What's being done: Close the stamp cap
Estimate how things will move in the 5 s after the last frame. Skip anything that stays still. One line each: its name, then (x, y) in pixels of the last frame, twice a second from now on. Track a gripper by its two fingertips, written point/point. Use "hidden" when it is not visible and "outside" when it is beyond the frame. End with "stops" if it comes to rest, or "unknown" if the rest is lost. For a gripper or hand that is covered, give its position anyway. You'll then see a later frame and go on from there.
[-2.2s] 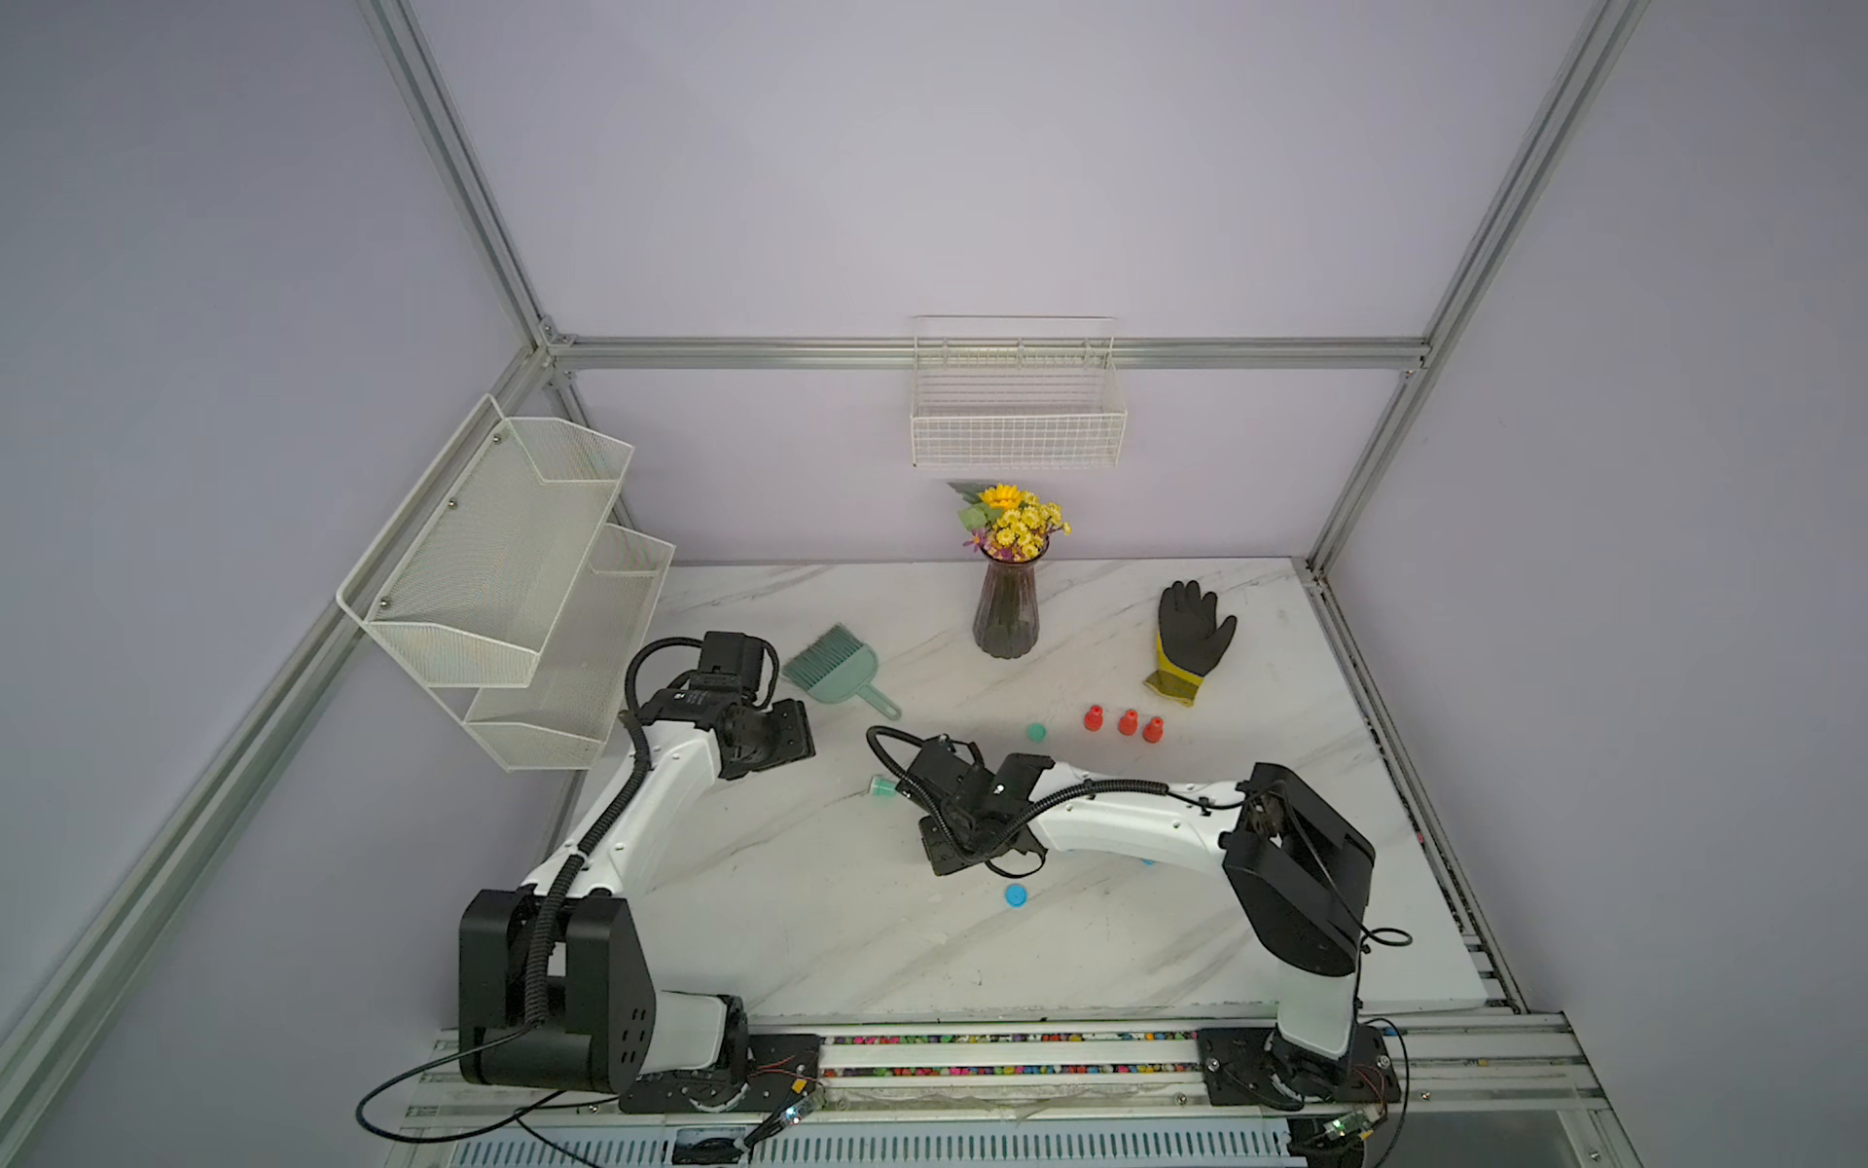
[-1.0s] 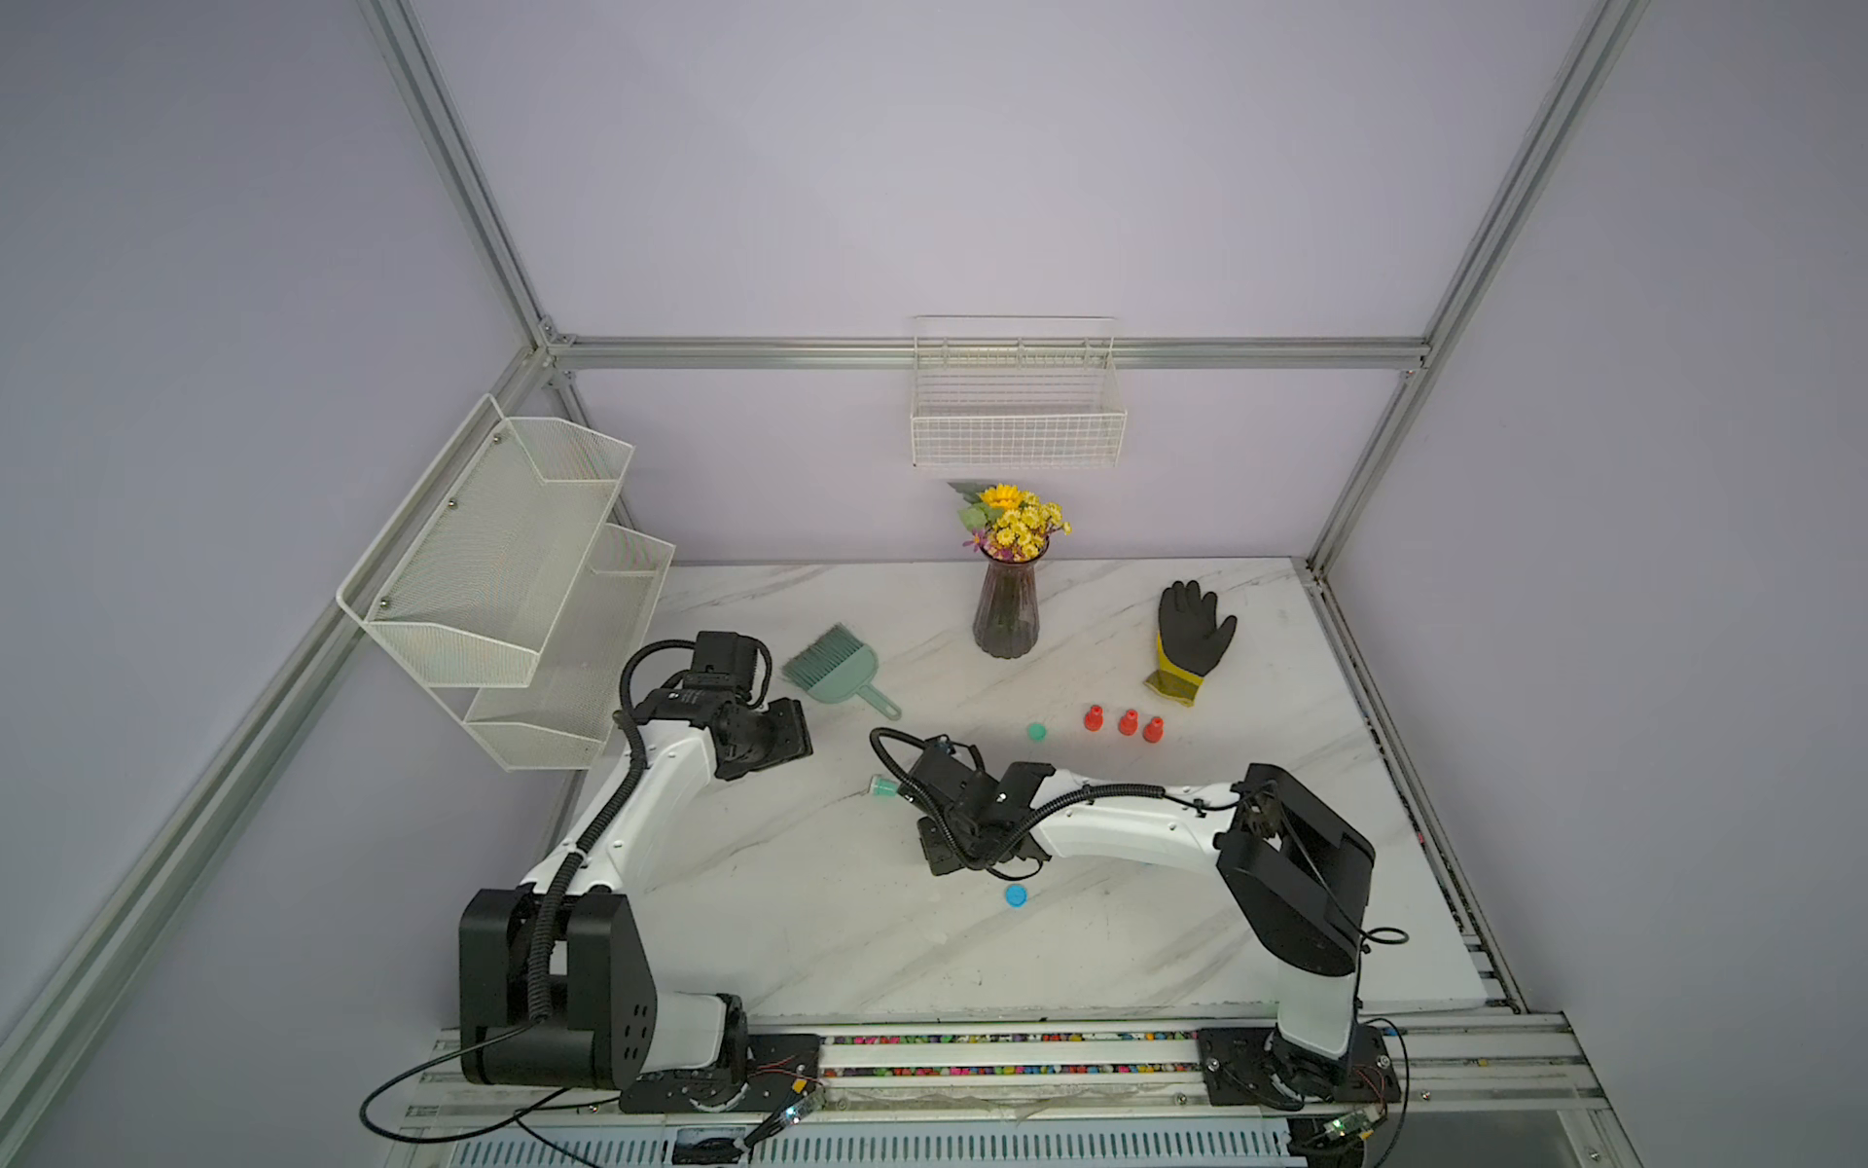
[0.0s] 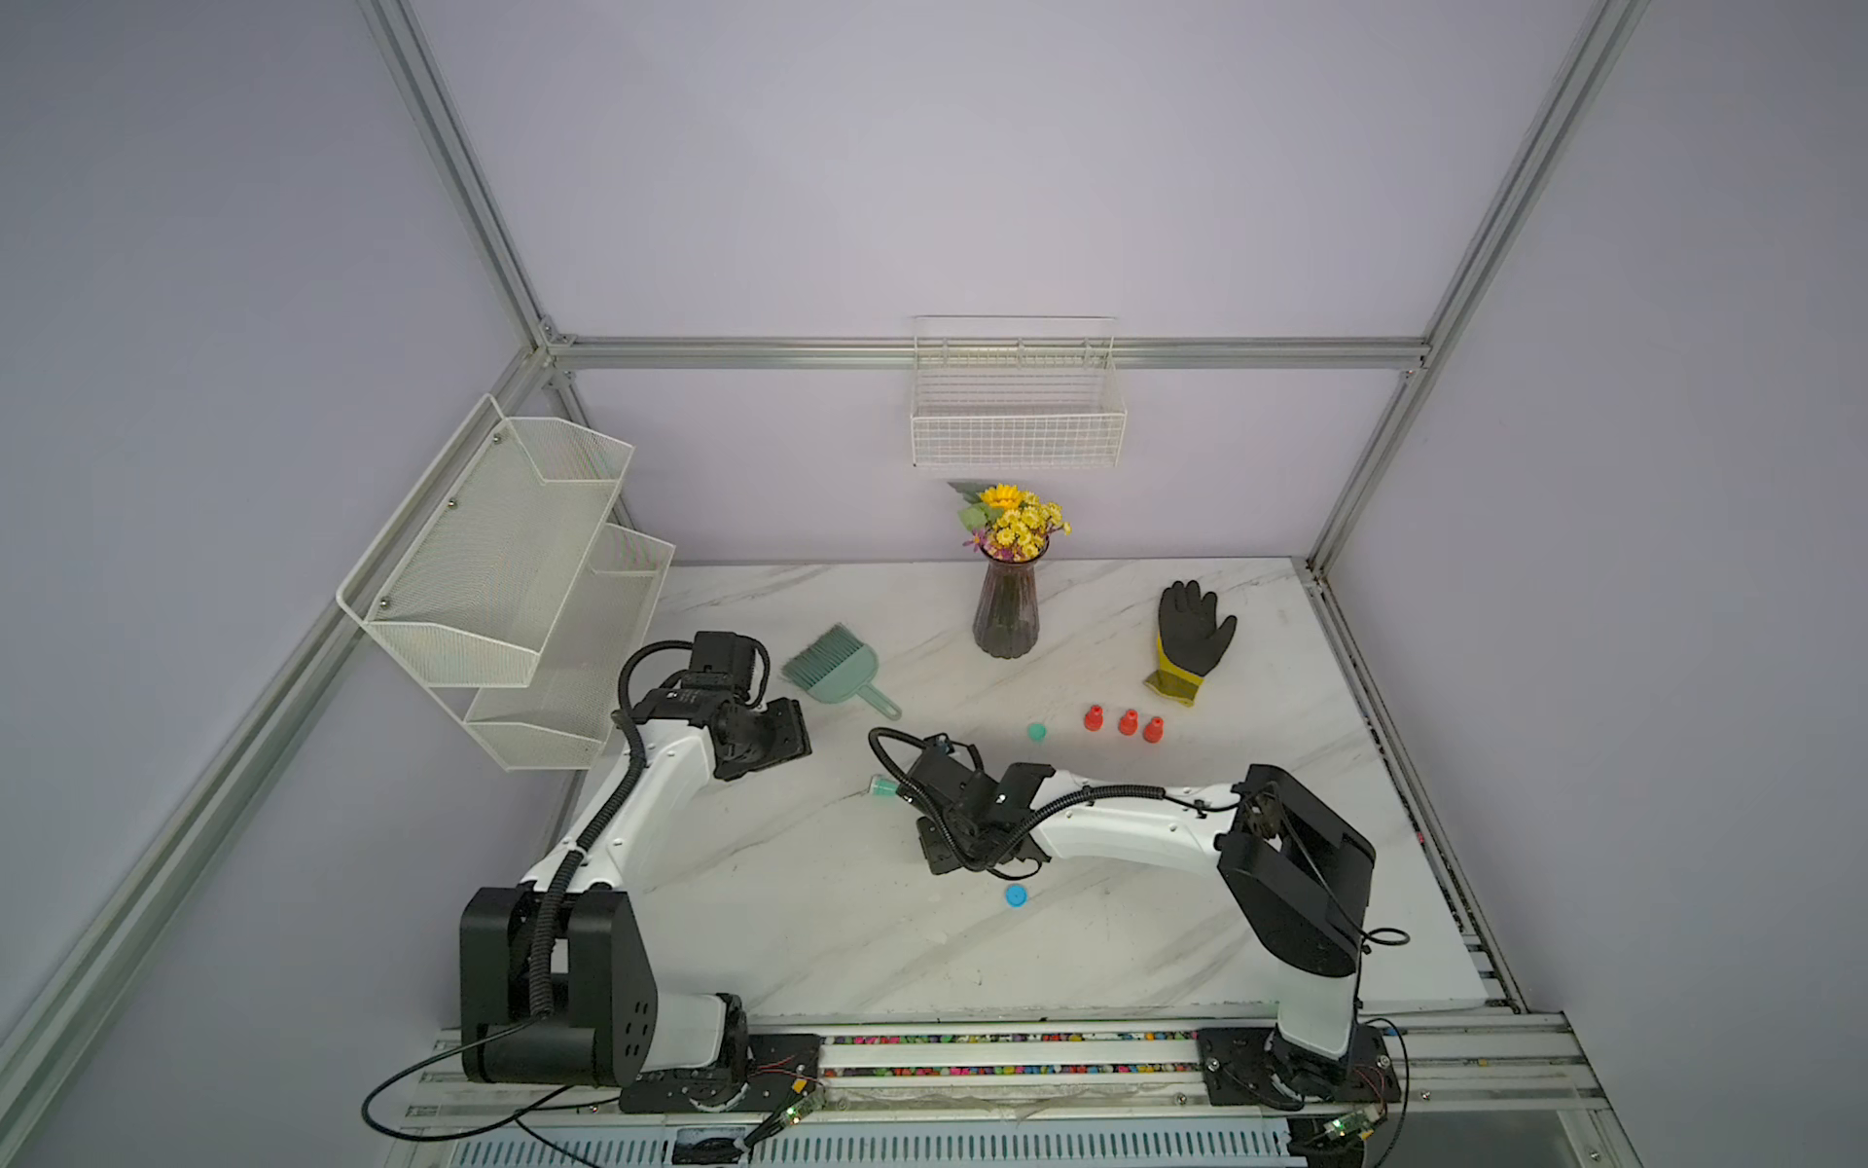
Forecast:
robot's right gripper: (941, 839)/(953, 835) (936, 838)/(948, 834) (937, 838)/(948, 833) (948, 843)/(960, 838) (946, 844)/(957, 839) (948, 845)/(960, 839) (947, 835)/(958, 830) (952, 841)/(963, 836) (946, 835)/(957, 830) (933, 823)/(944, 817) (1037, 714)/(1050, 712)

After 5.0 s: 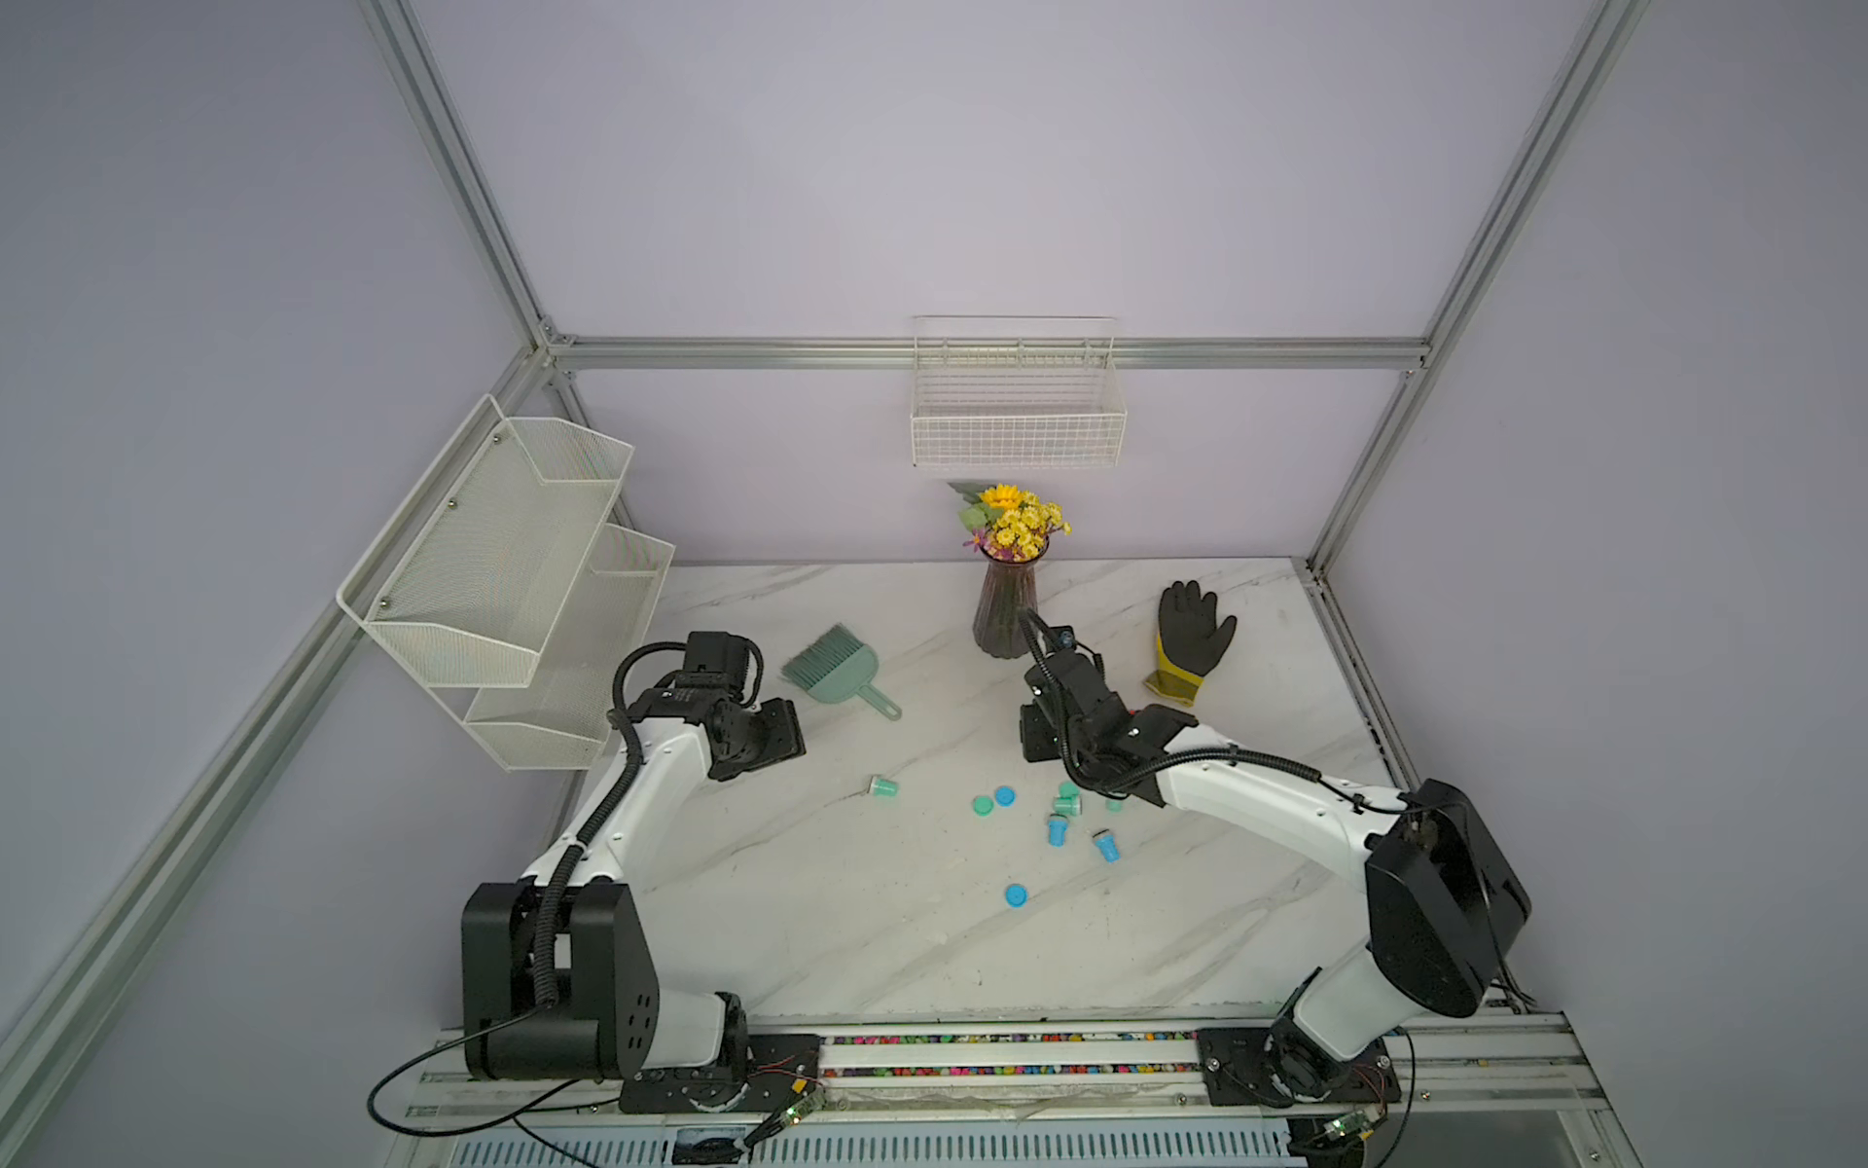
blue stamp: (1106, 844) (1089, 861) (1083, 867) (1094, 853) (1121, 842) stops
robot's left gripper: (756, 755)/(800, 739) (757, 754)/(801, 739) (757, 755)/(802, 739) (758, 753)/(803, 737) (759, 754)/(803, 738) (775, 757)/(818, 741) (935, 700)/(978, 698) (1009, 753)/(1044, 753) (1026, 761)/(1052, 760) (1033, 749)/(1049, 749) (1039, 691)/(1051, 691)
robot's right gripper: (1037, 714)/(1050, 712) (1158, 747)/(1170, 749) (1160, 731)/(1184, 735) (1118, 779)/(1161, 790) (1112, 788)/(1136, 792) (1105, 783)/(1124, 785) (1046, 763)/(1057, 748) (1024, 773)/(1030, 750) (1024, 768)/(1030, 745) (1027, 767)/(1047, 716) (1080, 743)/(1102, 694)

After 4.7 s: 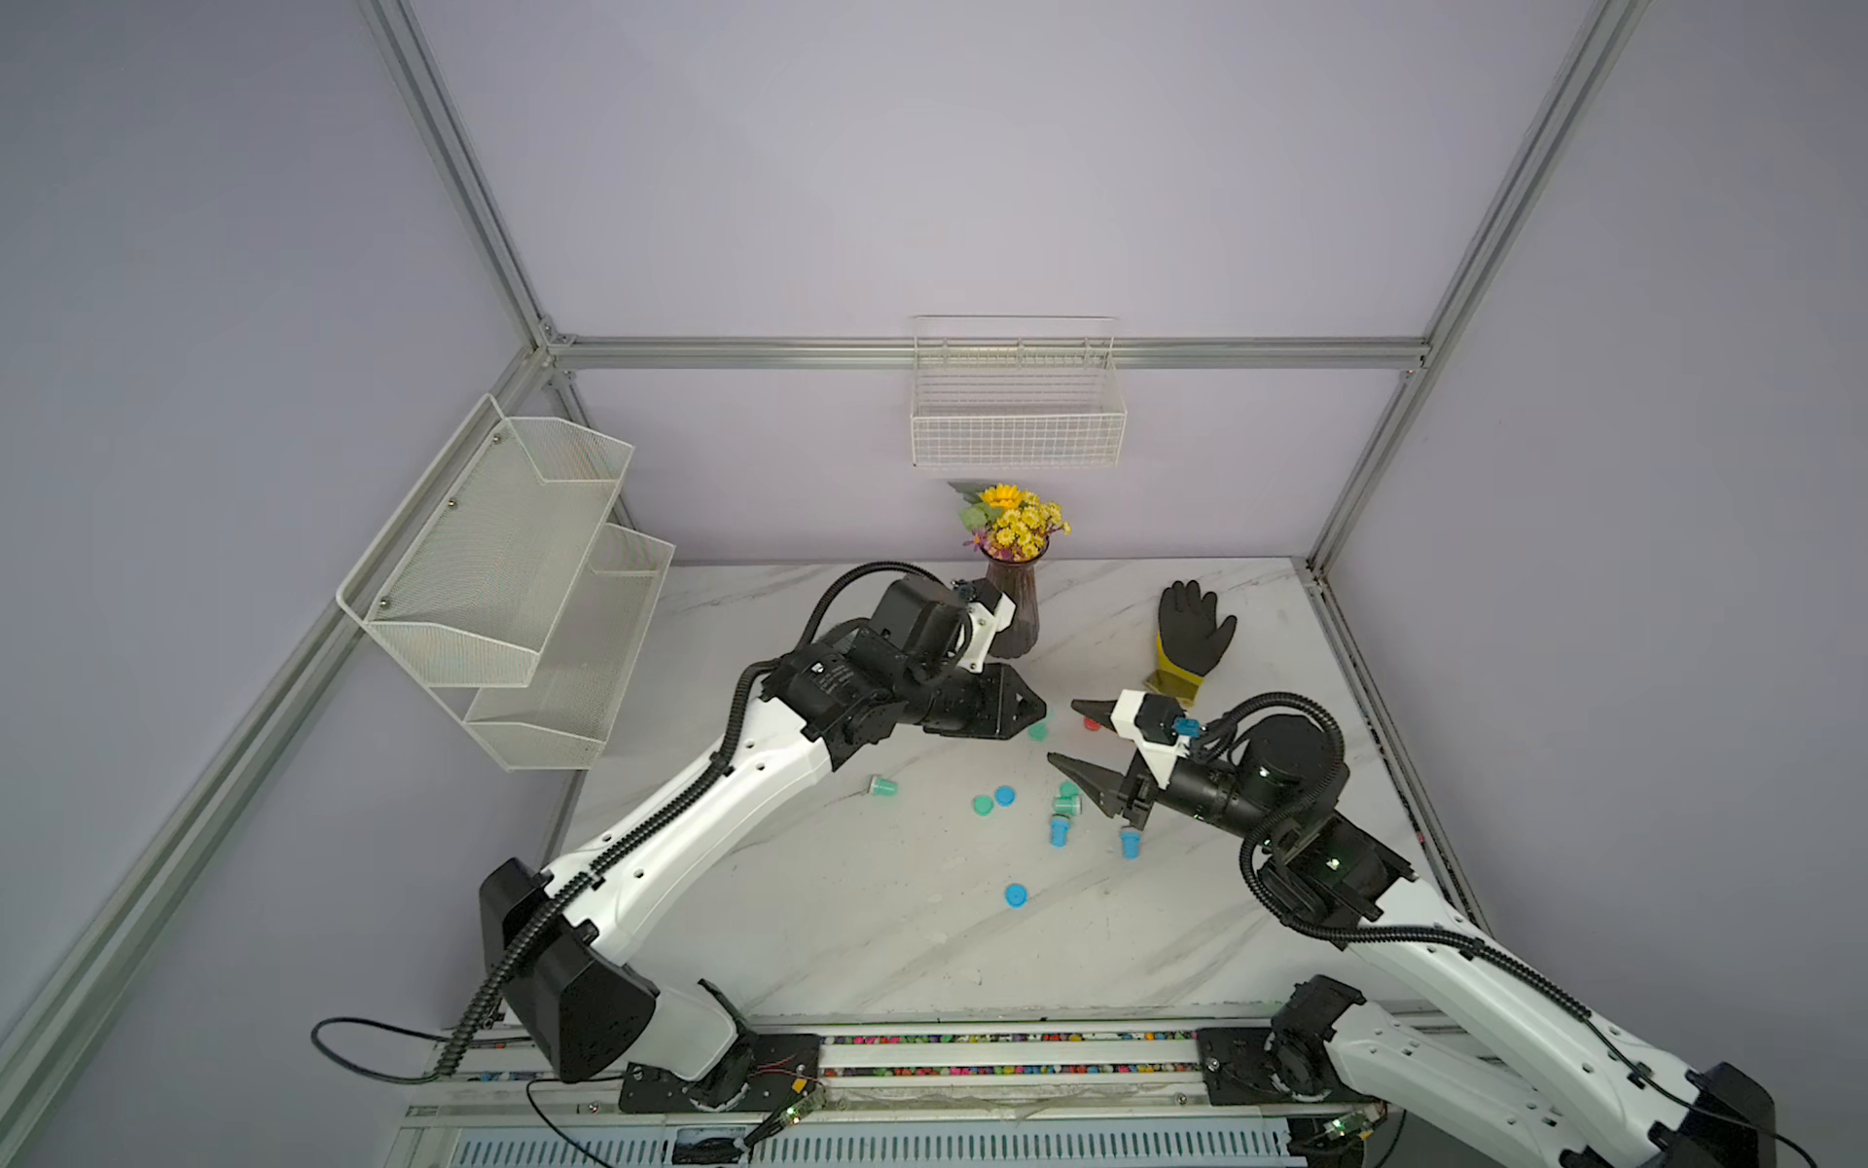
robot's left gripper: (1026, 711)/(1042, 711) (1053, 700)/(1062, 699) (1060, 700)/(1065, 700) (1060, 700)/(1065, 700) (1057, 697)/(1062, 696) (1043, 696)/(1059, 694) (880, 674)/(925, 669) (892, 760)/(926, 762) (824, 722)/(858, 721) (785, 709)/(826, 710) (782, 710)/(823, 711)
robot's right gripper: (1049, 757)/(1071, 708) (1068, 730)/(1086, 682) (1066, 719)/(1074, 679) (1069, 717)/(1074, 685) (1064, 711)/(1068, 689) (1062, 713)/(1065, 691) (1064, 691)/(1070, 675) (1054, 670)/(1066, 666) (980, 768)/(993, 765) (979, 798)/(992, 793) (978, 803)/(991, 798)

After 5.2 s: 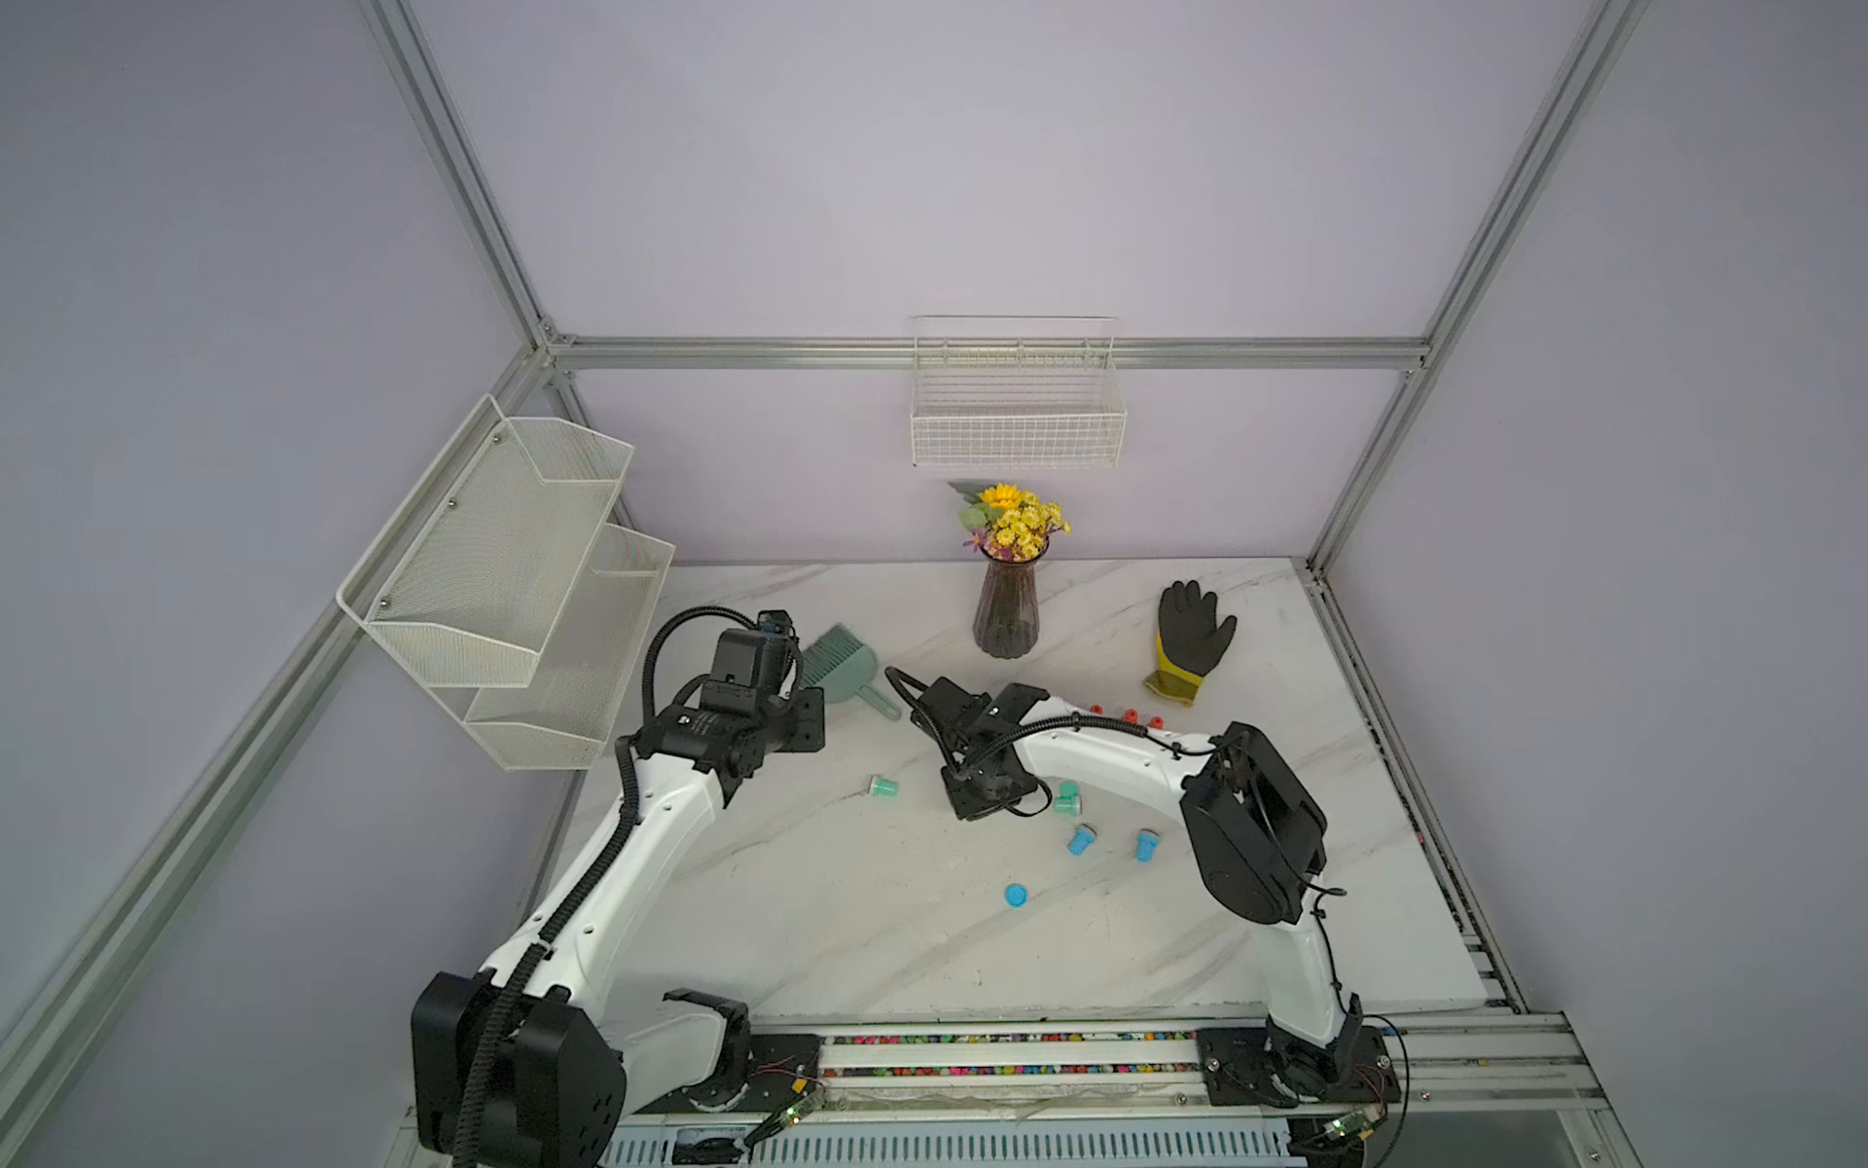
robot's right gripper: (978, 802)/(991, 797) (977, 799)/(990, 795) (966, 834)/(978, 828) (979, 891)/(991, 884) (984, 894)/(998, 888) (977, 897)/(990, 891) (976, 900)/(989, 894) (975, 898)/(988, 892) (978, 905)/(991, 899) stops

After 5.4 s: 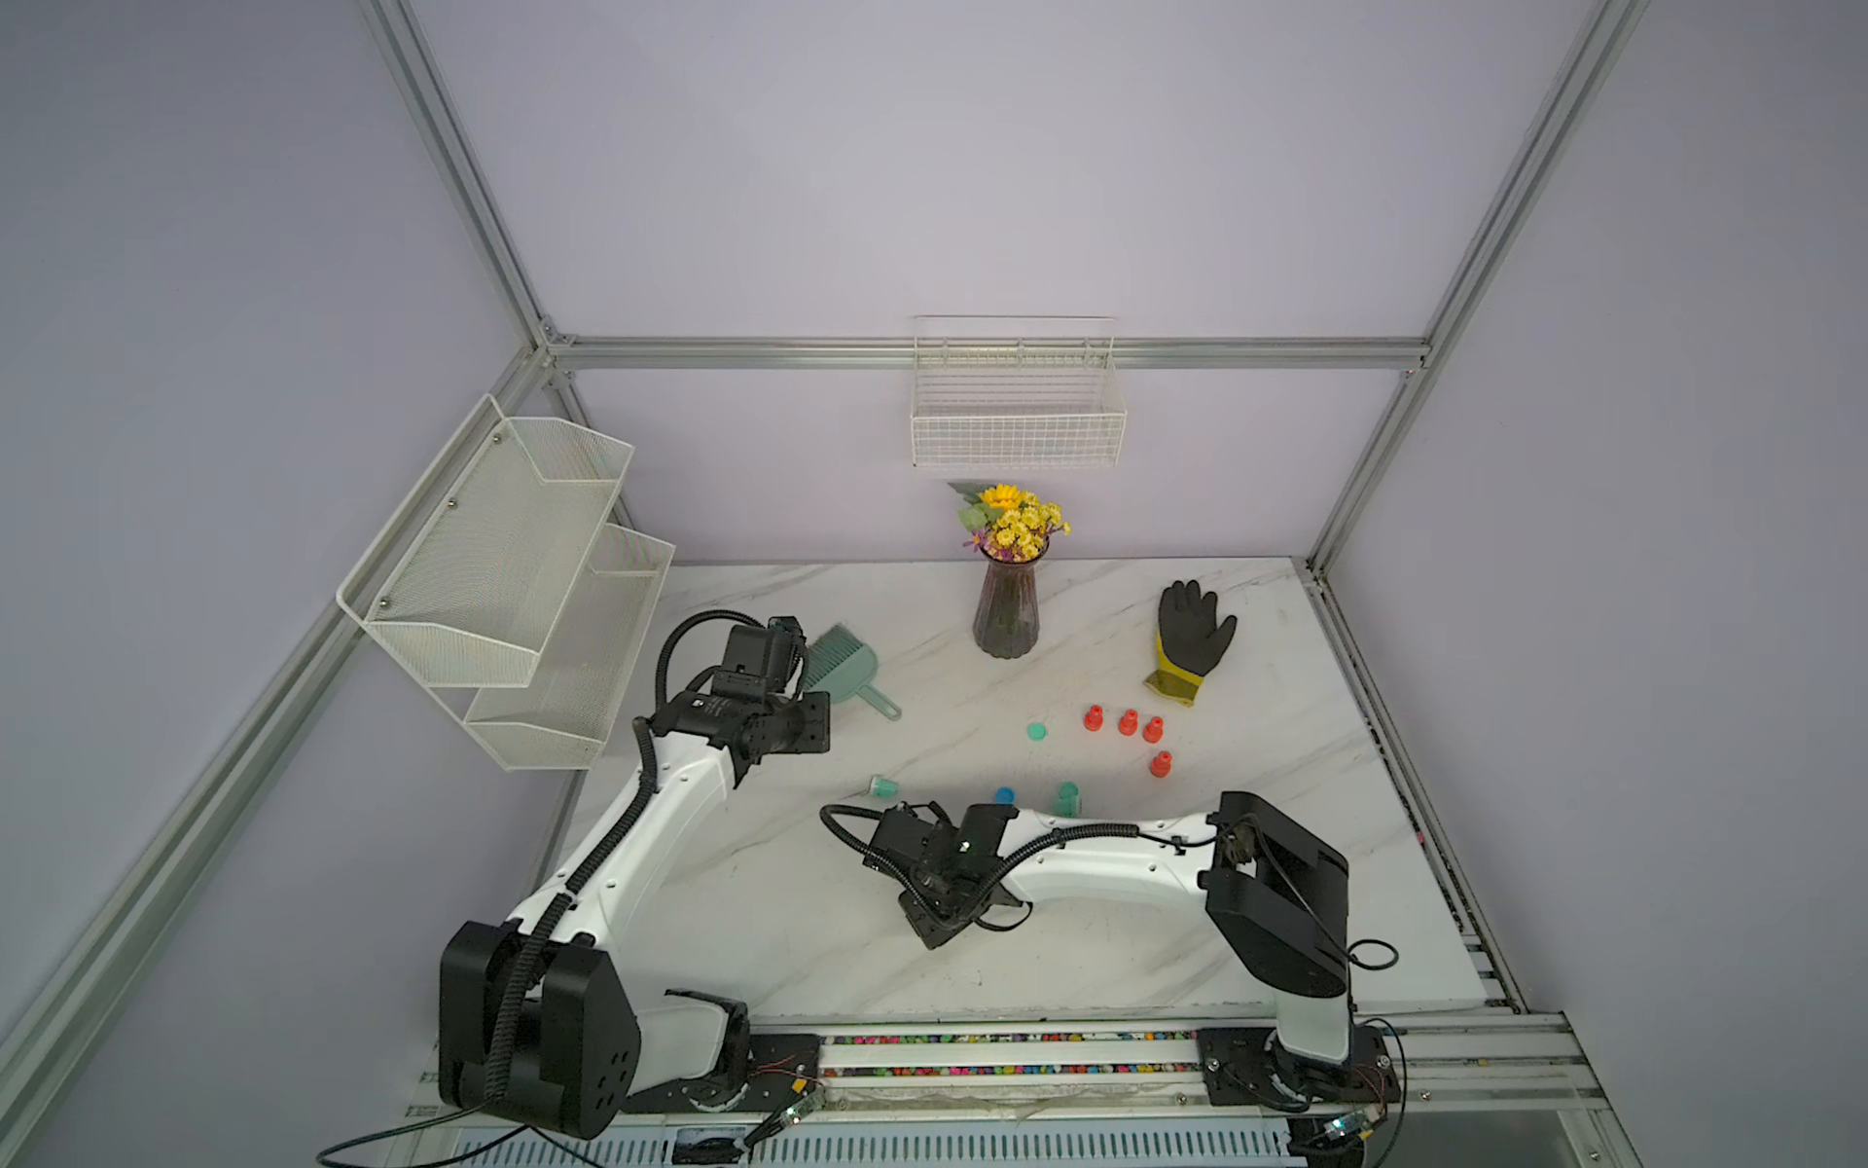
blue stamp: hidden hidden hidden (1147, 844) (1147, 844) (1147, 844) hidden hidden hidden (1080, 768) (1052, 775)
blue stamp: hidden hidden hidden (1099, 861) (1100, 874) (1100, 874) (1095, 863) (1085, 850) (1076, 838) (1065, 830) (1062, 829)
robot's left gripper: (787, 720)/(827, 720) (785, 720)/(826, 720) (780, 721)/(821, 721) (781, 724)/(821, 724) (781, 721)/(821, 722) (780, 721)/(821, 721) (779, 721)/(820, 721) (781, 723)/(821, 722) (783, 724)/(823, 724) (866, 705)/(906, 704) (991, 737)/(1033, 738)
robot's right gripper: (941, 926)/(953, 917) (940, 926)/(951, 916) (955, 877)/(967, 870) (1093, 770)/(1107, 770) (1108, 764)/(1121, 763) (1098, 734)/(1121, 732) (1139, 791)/(1168, 794) (1130, 849)/(1155, 854) (1134, 849)/(1148, 851) (1089, 790)/(1101, 787) (1040, 786)/(1044, 773)

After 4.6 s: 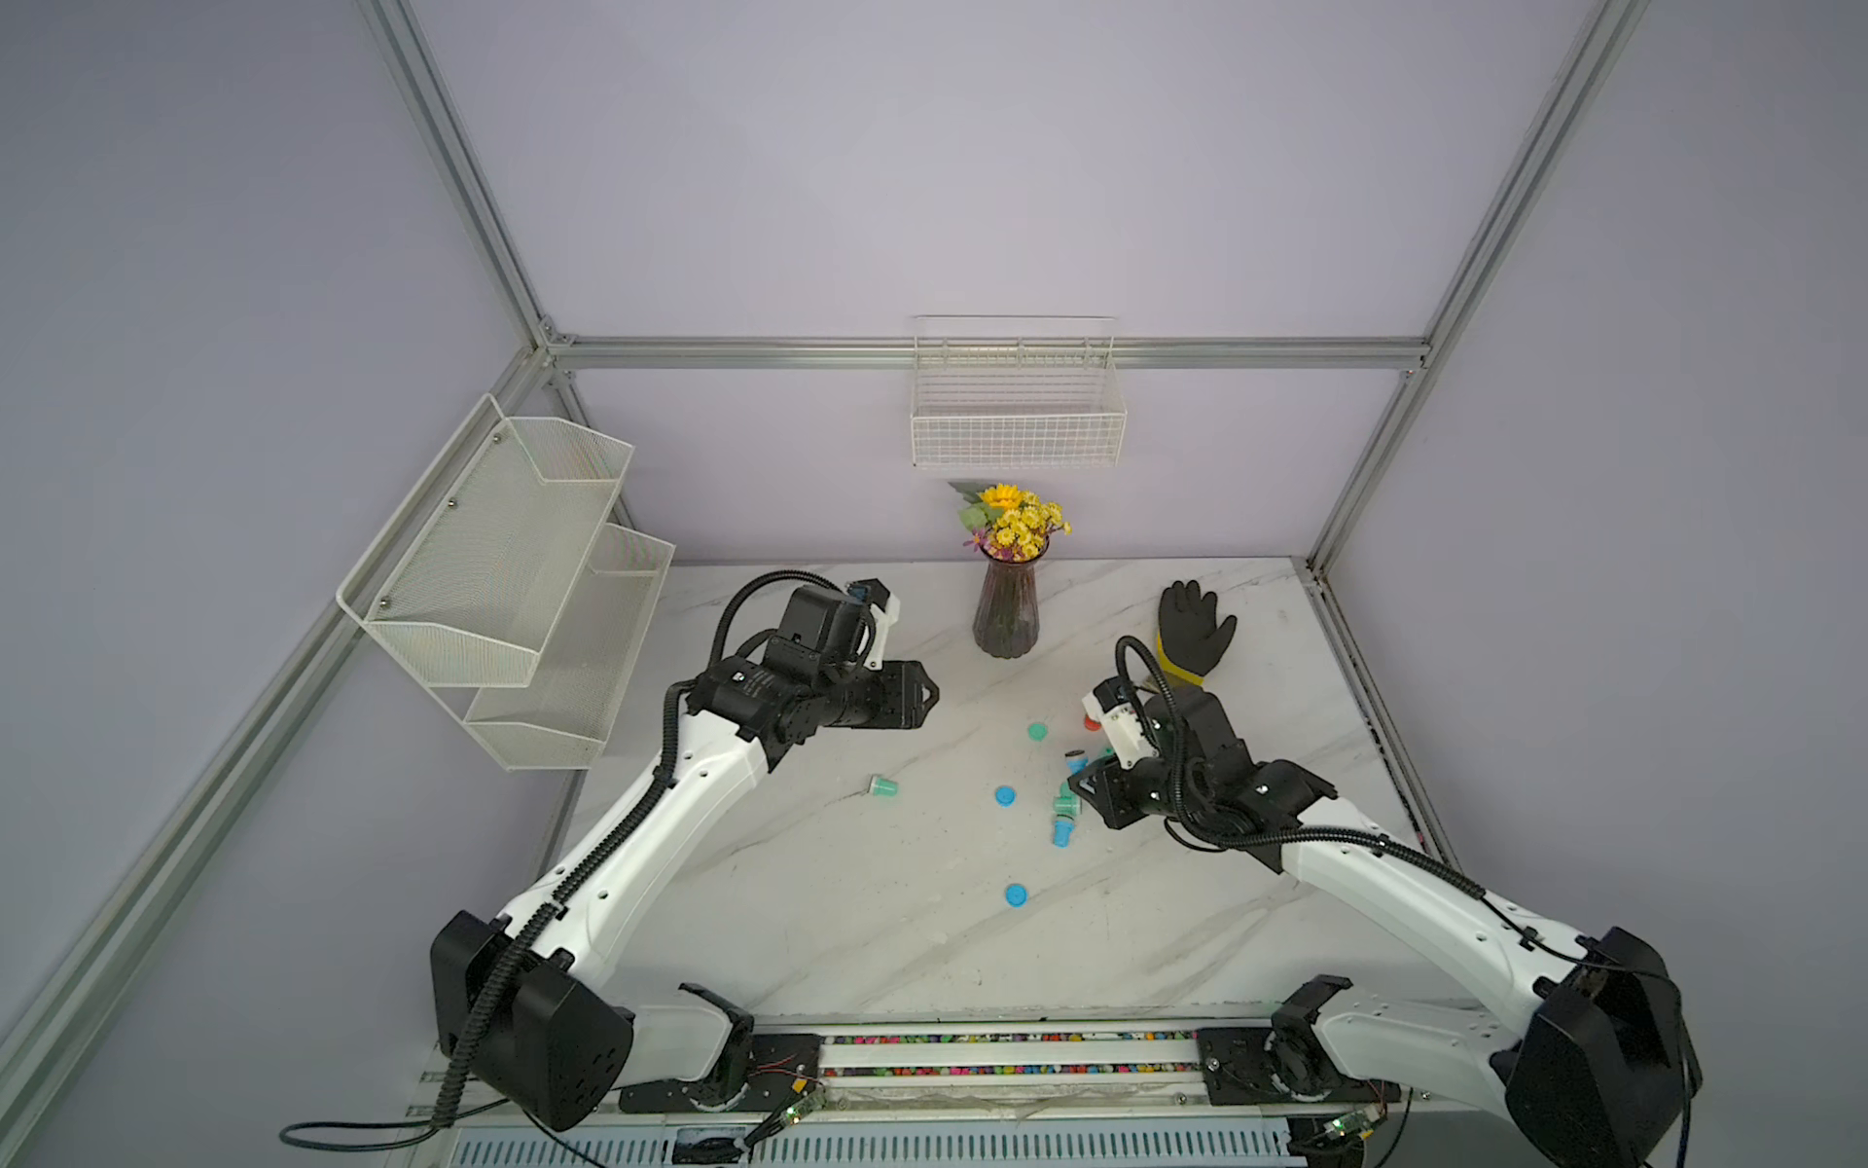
blue stamp: (1080, 768) (1045, 777) (1042, 777) hidden (1048, 683) (1073, 674) (1080, 667) (1075, 663) (1076, 675) (1093, 720) (1107, 738)
robot's left gripper: (896, 695)/(936, 695) (1002, 751)/(1044, 751) (1015, 764)/(1049, 762) (1029, 768)/(1049, 766) (1042, 704)/(1056, 701) (1070, 670)/(1078, 665) (1073, 667)/(1079, 660) (1030, 645)/(1048, 625) (899, 634)/(935, 629) (936, 802)/(976, 810) (987, 776)/(1020, 787)
robot's right gripper: (1072, 783)/(1082, 778) (1037, 790)/(1040, 777) (1036, 785)/(1040, 771) (1034, 780)/(1038, 766) (1054, 754)/(1072, 710) (1061, 687)/(1077, 639) (1068, 675)/(1073, 650) (1068, 675)/(1072, 656) (1073, 670)/(1082, 663) (1099, 735)/(1111, 736) (1108, 735)/(1121, 736)

